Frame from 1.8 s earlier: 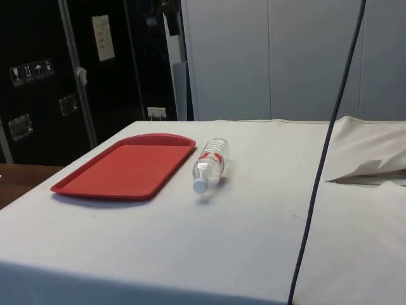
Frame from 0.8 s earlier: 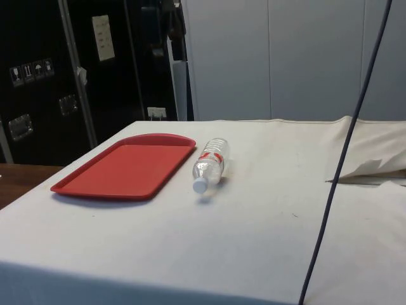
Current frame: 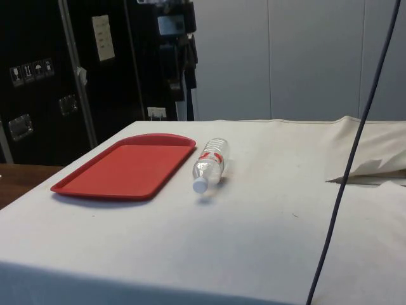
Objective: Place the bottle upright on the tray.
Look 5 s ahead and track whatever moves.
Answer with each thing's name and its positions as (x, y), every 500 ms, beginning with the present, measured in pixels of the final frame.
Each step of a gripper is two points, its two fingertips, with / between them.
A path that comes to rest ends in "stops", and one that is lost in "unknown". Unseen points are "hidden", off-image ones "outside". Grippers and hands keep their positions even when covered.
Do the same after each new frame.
black two-finger robot gripper: (178, 100)/(192, 88) (187, 119)/(198, 105) (195, 135)/(203, 119) (200, 134)/(206, 118) (205, 134)/(209, 117) (208, 134)/(210, 116) (211, 137)/(211, 118) (215, 135)/(211, 117) (217, 133)/(209, 115) (218, 131)/(208, 113) (218, 131)/(206, 112)

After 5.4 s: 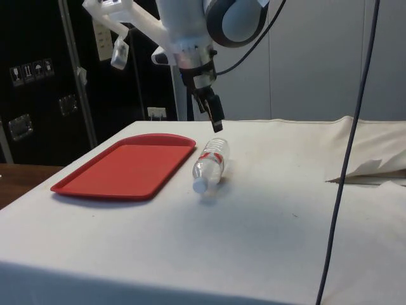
black two-finger robot gripper: (218, 131)/(204, 112) (216, 132)/(199, 114) (214, 131)/(193, 115) (211, 131)/(188, 115) (209, 131)/(183, 116) (209, 132)/(180, 118) (210, 133)/(177, 122) (212, 135)/(177, 126) (216, 136)/(179, 130) (220, 137)/(181, 134) (226, 138)/(186, 138)

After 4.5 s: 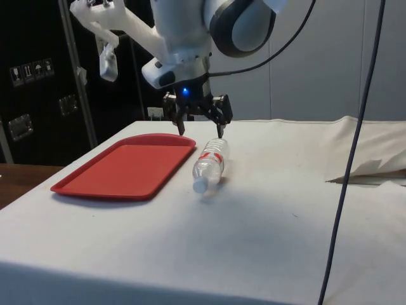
black two-finger robot gripper: (220, 137)/(181, 134) (226, 138)/(186, 138) (229, 139)/(189, 140) (229, 141)/(189, 142) (227, 148)/(188, 147) (226, 155)/(187, 153) (228, 154)/(189, 151) (227, 158)/(189, 155) (226, 164)/(189, 159) (227, 167)/(190, 162) (227, 169)/(191, 164)

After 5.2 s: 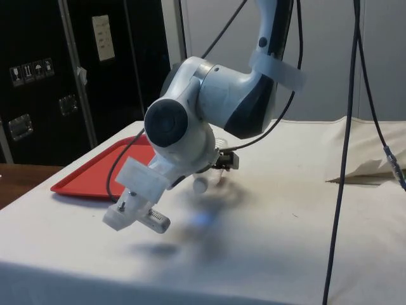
clear plastic bottle with red label: (211, 163) (211, 161) (209, 156) (206, 147) (200, 134) (192, 123) (186, 109) (179, 97) (172, 84) (166, 70) (160, 55)
black two-finger robot gripper: (228, 170)/(192, 165) (220, 169)/(199, 166) (217, 165)/(200, 162) (214, 157)/(197, 154) (208, 143)/(190, 140) (201, 130)/(183, 128) (195, 118)/(177, 115) (188, 103)/(170, 101) (182, 87)/(163, 86) (176, 71)/(157, 70) (170, 55)/(152, 54)

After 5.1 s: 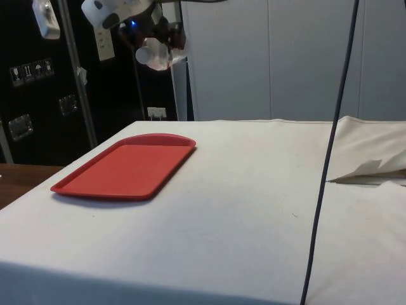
clear plastic bottle with red label: (160, 53) (156, 40) (151, 41) (143, 47) (137, 52) (131, 57) (124, 62) (117, 67) (110, 71) (104, 75) (103, 79)
black two-finger robot gripper: (169, 53)/(151, 52) (164, 40)/(147, 40) (157, 43)/(141, 43) (148, 48)/(134, 47) (140, 54)/(128, 53) (133, 60)/(123, 57) (125, 65)/(117, 62) (118, 70)/(112, 65) (111, 73)/(107, 69) (104, 77)/(102, 72) (102, 82)/(102, 76)

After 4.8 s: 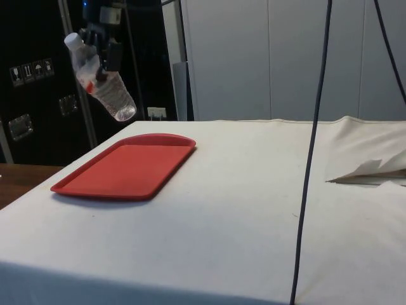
clear plastic bottle with red label: (101, 78) (105, 81) (108, 86) (108, 90) (104, 93) (101, 95) (108, 101) (113, 107) (118, 114) (121, 118) (122, 121)
black two-finger robot gripper: (101, 81)/(100, 75) (105, 84)/(105, 78) (107, 89)/(107, 83) (107, 92)/(108, 86) (102, 93)/(104, 87) (100, 95)/(101, 90) (107, 101)/(109, 96) (113, 108)/(115, 102) (118, 114)/(120, 108) (121, 119)/(122, 112) (122, 121)/(124, 114)

